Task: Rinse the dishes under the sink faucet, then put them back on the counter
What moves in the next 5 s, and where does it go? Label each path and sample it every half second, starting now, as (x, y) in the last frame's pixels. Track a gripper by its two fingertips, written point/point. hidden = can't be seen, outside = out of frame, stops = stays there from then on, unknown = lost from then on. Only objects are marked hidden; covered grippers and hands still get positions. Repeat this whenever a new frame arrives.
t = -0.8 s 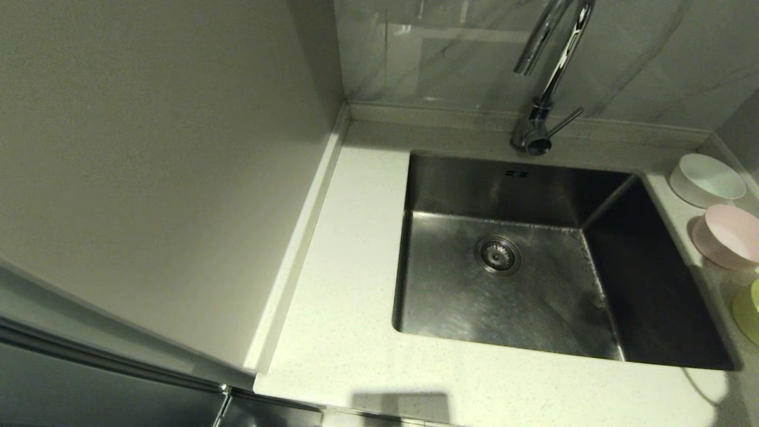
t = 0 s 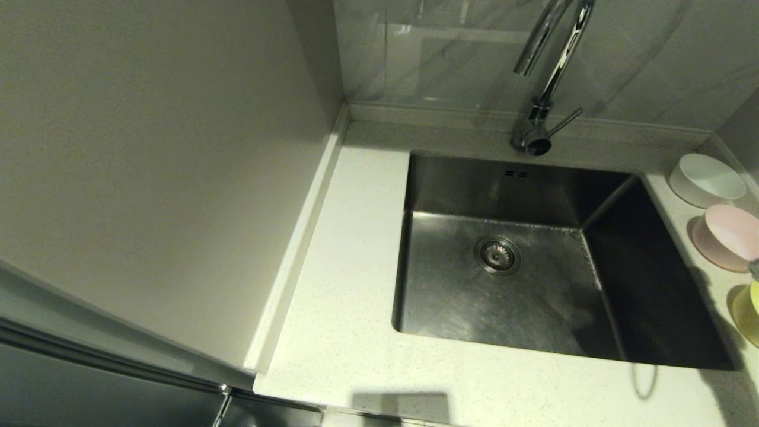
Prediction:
robot's right gripper: (756, 270)/(758, 270) outside outside outside outside outside outside outside stops

